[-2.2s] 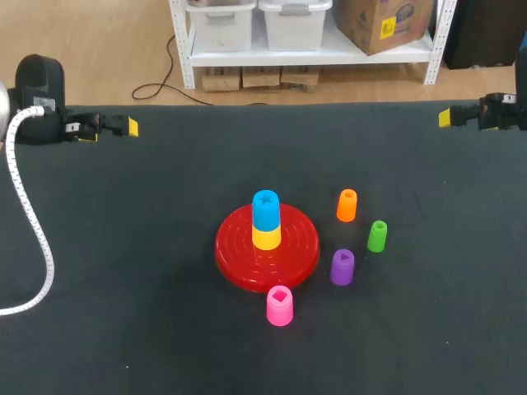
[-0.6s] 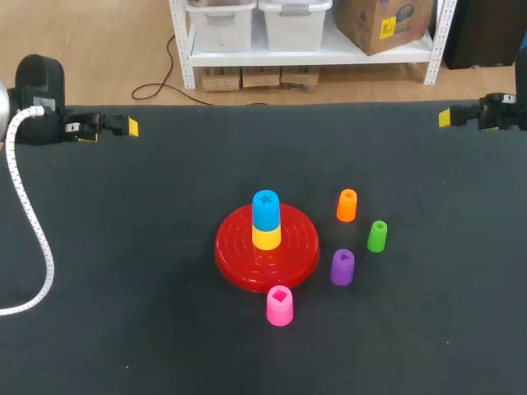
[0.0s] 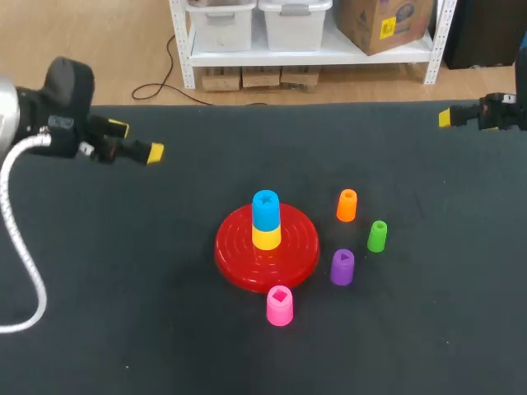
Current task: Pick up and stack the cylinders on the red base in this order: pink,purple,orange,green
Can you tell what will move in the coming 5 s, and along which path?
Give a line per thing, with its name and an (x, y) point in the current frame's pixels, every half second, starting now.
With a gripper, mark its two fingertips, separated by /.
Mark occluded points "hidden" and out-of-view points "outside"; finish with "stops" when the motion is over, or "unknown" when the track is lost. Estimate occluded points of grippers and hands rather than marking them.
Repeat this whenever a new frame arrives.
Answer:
robot's left gripper: (126, 133)/(158, 153) (150, 162)/(161, 201) (150, 163)/(149, 200) (153, 163)/(154, 199) stops
robot's right gripper: (443, 122)/(480, 124) (443, 122)/(480, 124) (443, 122)/(480, 124) (443, 121)/(480, 124) (422, 134)/(459, 129) (359, 199)/(387, 170) (327, 255)/(348, 216) (310, 304)/(324, 255) (279, 320)/(295, 269) (278, 317)/(293, 268) (274, 317)/(289, 266)

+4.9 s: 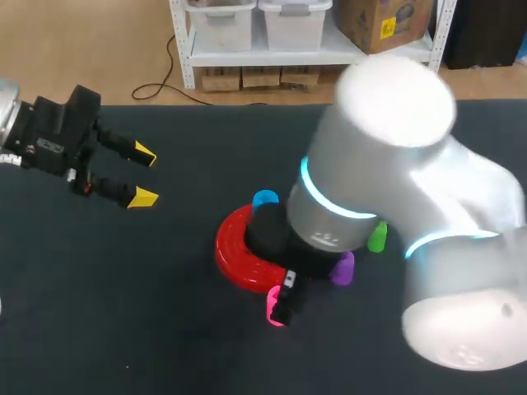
pink cylinder: (280, 306) (280, 306) (280, 306) (280, 304) (279, 302) (272, 255) (269, 204) (264, 188) (263, 187) (266, 191) (266, 191)
robot's right gripper: (279, 315)/(295, 265) (270, 322)/(286, 272) (274, 317)/(289, 272) (274, 306)/(282, 283) (275, 302)/(283, 282) (269, 258)/(278, 239) (261, 197)/(275, 180) (260, 184)/(274, 169) (254, 183)/(268, 168) (260, 187)/(274, 173) (260, 195)/(274, 180)

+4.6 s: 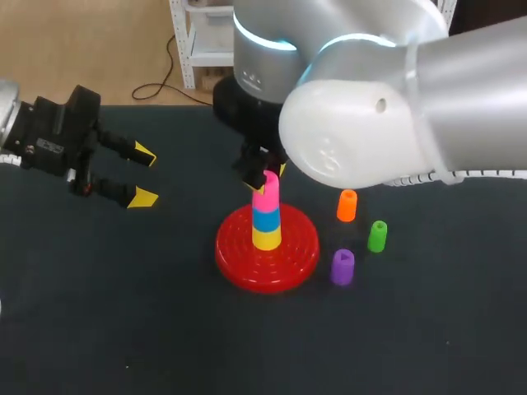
purple cylinder: (343, 267) (343, 267) (343, 267) (343, 267) (343, 267) (343, 267) (343, 267) (343, 267) (335, 252) (321, 220) (302, 177)
robot's right gripper: (260, 190)/(274, 176) (258, 193)/(272, 179) (273, 196)/(302, 161) (320, 242)/(347, 204) (326, 266)/(352, 229) (332, 273)/(358, 236) (342, 265)/(355, 247) (339, 265)/(349, 250) (336, 258)/(346, 246) (320, 213)/(330, 200) (300, 168)/(311, 154)

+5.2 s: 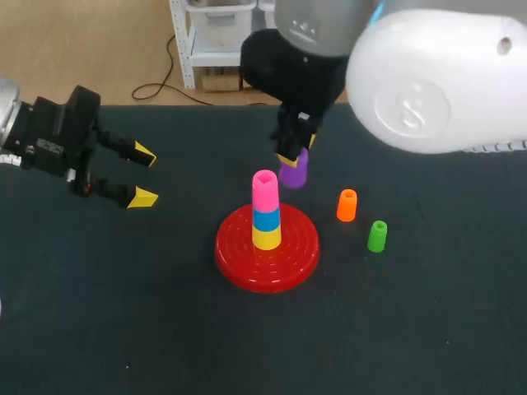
purple cylinder: (294, 168) (273, 167) (264, 168) stops
robot's right gripper: (292, 162)/(303, 147) (268, 162)/(278, 148) (259, 165)/(270, 151) (263, 173)/(274, 159) (263, 149)/(286, 123) (326, 144)/(367, 113) (329, 192)/(369, 167) (335, 198)/(369, 179) (345, 203)/(367, 191) (345, 202)/(362, 192) (343, 201)/(357, 193)

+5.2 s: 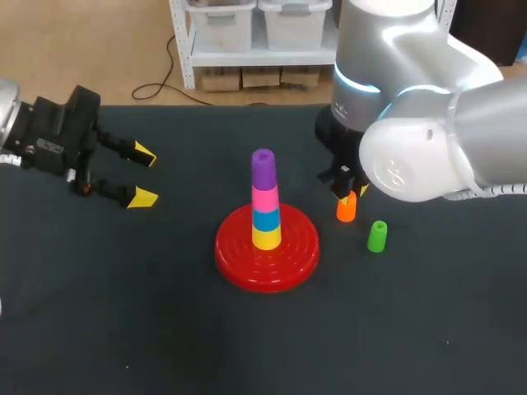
orange cylinder: (347, 206) (330, 170) (324, 142) (295, 128) (269, 136) (265, 143) (266, 151) (263, 142) stops
robot's right gripper: (345, 200)/(356, 194) (329, 165)/(341, 158) (325, 135)/(337, 125) (292, 111)/(303, 99) (262, 131)/(273, 119) (261, 138)/(272, 126) (264, 146)/(275, 135) (263, 122)/(282, 104) (349, 159)/(391, 127) (366, 216)/(404, 189) (365, 238)/(403, 212)

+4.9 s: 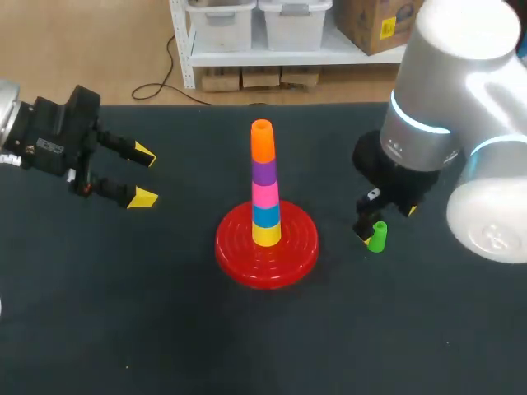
green cylinder: (377, 236) (377, 236) (377, 236) (377, 236) (377, 236) (374, 232) (363, 190) (336, 128) (303, 106) (273, 111) (266, 113)
robot's right gripper: (366, 238)/(403, 212) (365, 231)/(395, 212) (371, 228)/(389, 217) (373, 231)/(388, 221) (374, 231)/(385, 223) (371, 229)/(381, 223) (361, 188)/(372, 181) (332, 117)/(345, 108) (296, 96)/(309, 86) (266, 105)/(278, 95) (260, 106)/(272, 97)

